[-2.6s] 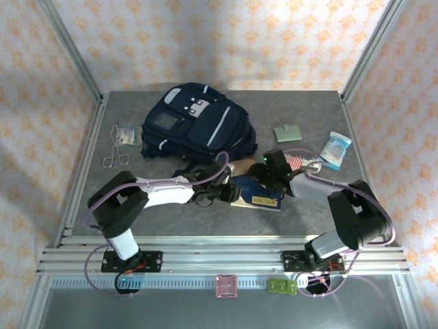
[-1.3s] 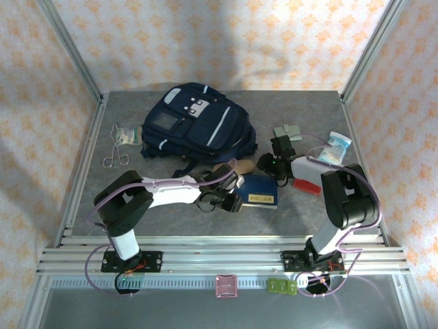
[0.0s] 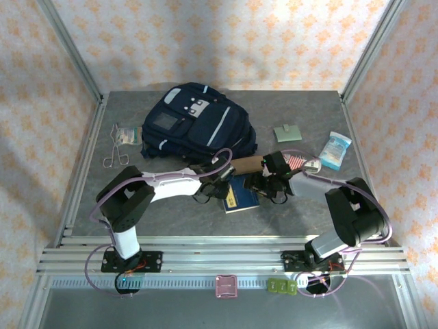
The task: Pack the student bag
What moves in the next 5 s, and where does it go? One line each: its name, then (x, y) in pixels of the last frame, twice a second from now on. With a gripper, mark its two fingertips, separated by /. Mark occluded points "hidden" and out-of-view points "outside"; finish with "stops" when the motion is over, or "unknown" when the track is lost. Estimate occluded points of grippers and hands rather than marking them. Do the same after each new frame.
blue book with yellow label: (240, 194) (229, 194) (229, 186) (225, 173) (217, 148) (213, 141) (211, 140) (221, 130) (235, 118) (252, 108) (268, 112)
tan glasses case: (247, 165) (248, 169) (254, 160) (256, 163) (257, 166) stops
left gripper: (225, 197)/(228, 188) (219, 195)/(224, 186) (218, 195)/(223, 187) (215, 184)/(217, 172) (204, 154)/(202, 141) (204, 141)/(203, 134) (204, 140)/(203, 135) (205, 134)/(204, 129) (207, 128)/(205, 121) (214, 123)/(212, 115) (229, 131)/(231, 123)
right gripper: (246, 188)/(244, 182) (241, 194)/(237, 189) (234, 191)/(231, 188) (227, 180)/(225, 177) (221, 159)/(219, 157) (217, 155)/(216, 152) (217, 150)/(216, 147) (226, 142)/(224, 140) (237, 135)/(236, 132) (251, 127)/(250, 125) (265, 131)/(264, 128)

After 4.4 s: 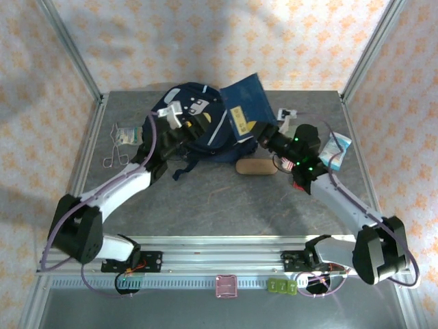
blue book with yellow label: (248, 107) (265, 111) (281, 116) (283, 119) (265, 126) (226, 126) hidden hidden hidden hidden hidden
left gripper: (211, 121)/(208, 114) (226, 129)/(227, 122) (241, 138)/(246, 129) (243, 138)/(246, 134) (233, 108)/(235, 105) (230, 99)/(232, 96) (231, 99)/(233, 97) (232, 101)/(234, 98) (234, 102)/(236, 99) (231, 108)/(233, 100) (223, 119)/(225, 107)
right gripper: (248, 127)/(247, 124) (262, 130)/(261, 127) (276, 134)/(276, 131) (277, 136)/(276, 133) (263, 140)/(263, 137) (233, 134)/(232, 131) (220, 132)/(219, 130) (221, 136)/(219, 133) (222, 139)/(220, 136) (228, 148)/(227, 143) (231, 157)/(232, 149)

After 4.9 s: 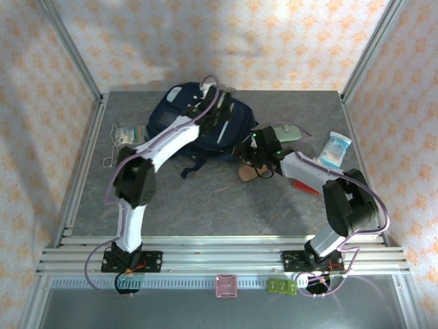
left gripper: (228, 113)/(231, 100) (204, 144)/(204, 134) (191, 156)/(191, 148) (190, 148)/(190, 143) (190, 142)/(191, 139) (192, 141)/(192, 138) (192, 142)/(193, 138) (193, 143)/(194, 140) (193, 143)/(194, 140) (188, 134)/(189, 130) (188, 137)/(188, 132)
right gripper: (233, 156)/(234, 149) (223, 158)/(224, 149) (218, 162)/(219, 154) (208, 168)/(208, 158) (198, 161)/(198, 152) (193, 150)/(194, 143) (198, 150)/(198, 146) (210, 153)/(210, 150) (230, 155)/(230, 151) (223, 164)/(223, 158) (211, 170)/(211, 163)

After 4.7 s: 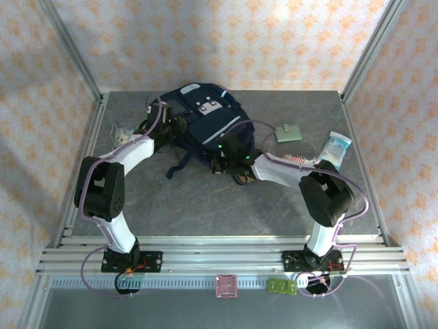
navy backpack: (203, 125) (202, 125) (200, 124) (199, 125) (198, 127) (196, 129) (193, 132) (192, 134) (192, 132) (193, 135) (193, 137)
left gripper: (185, 129)/(185, 124) (190, 143)/(190, 138) (194, 156)/(195, 151) (196, 166)/(197, 161) (188, 160)/(189, 155) (180, 154)/(180, 150) (172, 154)/(173, 146) (181, 165)/(182, 155) (188, 171)/(188, 165) (182, 172)/(182, 169) (177, 173)/(178, 170)
right gripper: (212, 170)/(212, 163) (210, 171)/(210, 164) (208, 171)/(208, 164) (207, 172)/(206, 165) (209, 171)/(208, 165) (211, 171)/(210, 166) (200, 174)/(200, 169) (192, 176)/(191, 171) (194, 175)/(193, 171) (216, 170)/(215, 165) (232, 153)/(231, 149)

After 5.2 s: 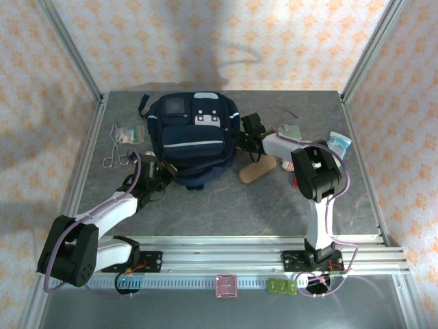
navy backpack: (194, 138) (194, 139) (194, 139) (194, 138) (195, 138) (203, 137) (211, 130) (212, 129) (210, 130) stops
left gripper: (175, 173)/(177, 170) (174, 174)/(176, 171) (172, 173)/(174, 170) (173, 173)/(176, 167) (181, 178)/(185, 170) (180, 171)/(182, 167) (178, 140)/(178, 136) (178, 128)/(178, 124) (184, 142)/(184, 135) (192, 158)/(193, 149) (204, 163)/(204, 155)
right gripper: (236, 145)/(236, 142) (240, 145)/(240, 142) (247, 146)/(248, 142) (247, 135)/(248, 128) (236, 119)/(237, 112) (245, 126)/(246, 122) (242, 143)/(244, 139) (228, 156)/(228, 151) (223, 160)/(223, 154) (222, 162)/(222, 155) (221, 161)/(219, 157)

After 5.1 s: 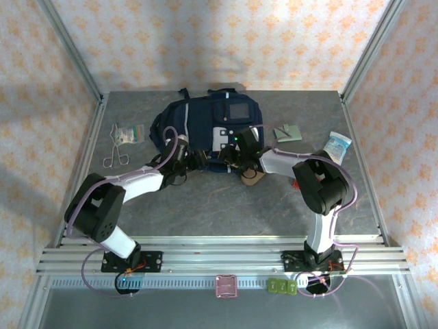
left gripper: (206, 164)/(207, 156) (211, 159)/(214, 153) (213, 158)/(216, 153) (213, 158)/(216, 154) (213, 159)/(216, 155) (212, 158)/(215, 154) (210, 157)/(212, 152) (206, 156)/(207, 150) (201, 155)/(202, 149) (198, 153)/(199, 147) (196, 152)/(198, 147)
right gripper: (220, 161)/(219, 157) (222, 162)/(221, 157) (229, 157)/(229, 153) (240, 149)/(239, 146) (246, 144)/(246, 140) (247, 139)/(247, 136) (247, 134)/(248, 130) (247, 134)/(248, 131) (247, 135)/(248, 131) (247, 136)/(247, 132) (247, 140)/(248, 136)

